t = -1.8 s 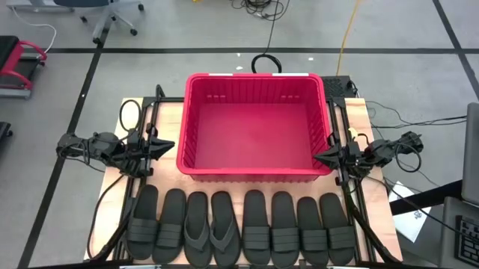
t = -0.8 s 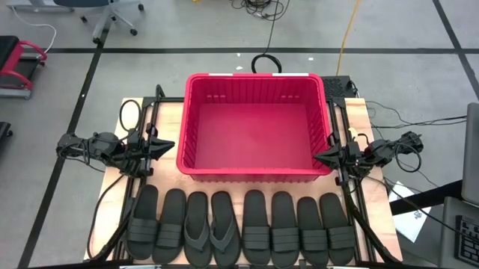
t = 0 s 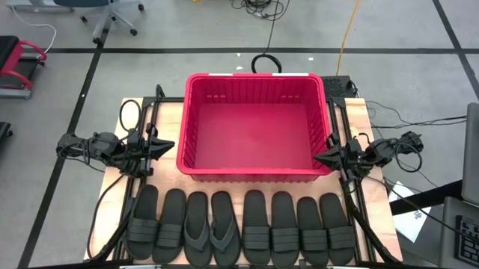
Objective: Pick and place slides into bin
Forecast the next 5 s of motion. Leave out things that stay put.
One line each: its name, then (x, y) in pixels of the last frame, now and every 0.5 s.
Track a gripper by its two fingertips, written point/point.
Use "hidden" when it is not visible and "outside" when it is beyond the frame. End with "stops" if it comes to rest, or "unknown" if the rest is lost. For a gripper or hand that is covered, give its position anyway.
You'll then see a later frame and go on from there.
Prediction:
black slide sandal: (337, 229) (337, 229) (337, 229) (337, 229) (337, 229) (337, 229) (337, 229) (337, 229) (338, 228) (341, 228) (329, 209)
robot's right gripper: (316, 157)/(316, 157) (320, 140)/(319, 137) (336, 186)/(330, 177) (356, 223)/(350, 215) (349, 236)/(344, 230) (340, 232)/(337, 226) (343, 238)/(340, 232) (343, 240)/(343, 240) (348, 243)/(348, 242) (345, 239)/(344, 238) (338, 229)/(338, 229)

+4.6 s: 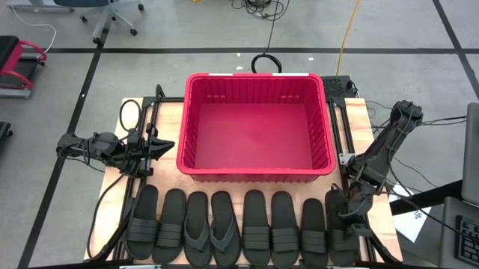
black slide sandal: (341, 228) (326, 204) (326, 132) (313, 116) (298, 119) (293, 126) (296, 128) (295, 136) stops
robot's right gripper: (345, 241)/(345, 241) (334, 222)/(334, 222) (317, 140)/(317, 140) (317, 131)/(317, 131) (300, 129)/(299, 129) (296, 131)/(296, 131) (297, 135)/(297, 135) (296, 140)/(296, 140) (299, 138)/(299, 138) stops

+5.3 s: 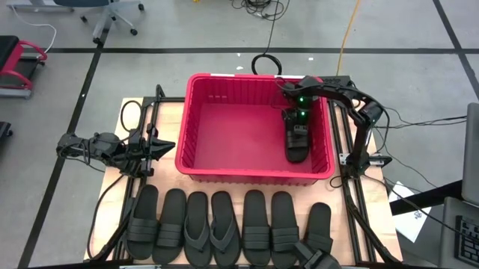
robot's right gripper: (297, 137)/(297, 133) (297, 130)/(297, 125) (275, 128)/(275, 128) (279, 140)/(279, 140) (288, 145)/(288, 145) (273, 129)/(273, 129) (277, 125)/(277, 125) (283, 121)/(283, 121) (279, 118)/(279, 118) (280, 120)/(280, 120) (287, 124)/(287, 124)

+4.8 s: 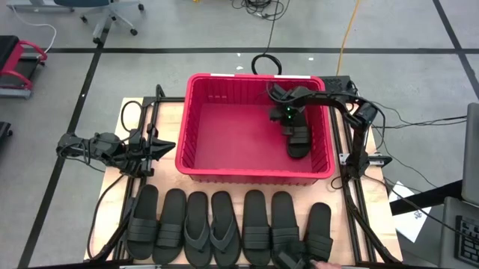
robot's right gripper: (285, 124)/(285, 124) (287, 125)/(287, 125) (287, 124)/(287, 124) (273, 105)/(273, 105) (287, 133)/(287, 133) (307, 192)/(307, 192) (341, 239)/(341, 239) (338, 247)/(337, 246) (321, 245)/(320, 236) (321, 249)/(321, 240) (321, 251)/(321, 247)

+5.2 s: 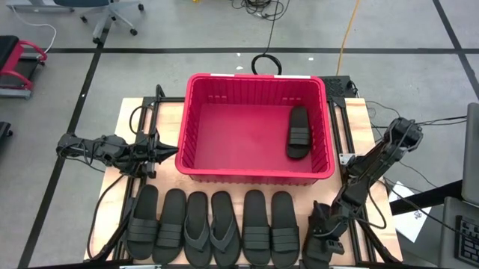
black slide sandal: (299, 133) (299, 133) (299, 133) (299, 133) (299, 133) (299, 133) (299, 133) (299, 133) (299, 134) (304, 138) (307, 139)
black slide sandal: (319, 239) (317, 206) (315, 173) (311, 137) (301, 116) (289, 123) (276, 129) (273, 132) (276, 133) (282, 139) (284, 139)
robot's right gripper: (322, 253)/(322, 252) (329, 264)/(329, 264) (324, 221)/(324, 220) (315, 152)/(315, 152) (299, 122)/(299, 121) (281, 129)/(281, 129) (276, 138)/(276, 138) (276, 135)/(276, 135) (280, 135)/(280, 135) (288, 143)/(288, 143) (289, 141)/(289, 141)

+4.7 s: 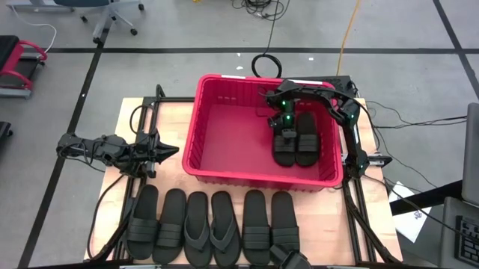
robot's right gripper: (289, 142)/(289, 142) (288, 141)/(288, 139) (282, 130)/(282, 124) (291, 109)/(292, 109) (316, 102)/(316, 102) (315, 93)/(315, 93) (311, 92)/(311, 92) (305, 92)/(305, 92) (338, 77)/(338, 77) (339, 90)/(339, 90) (336, 96)/(336, 96)

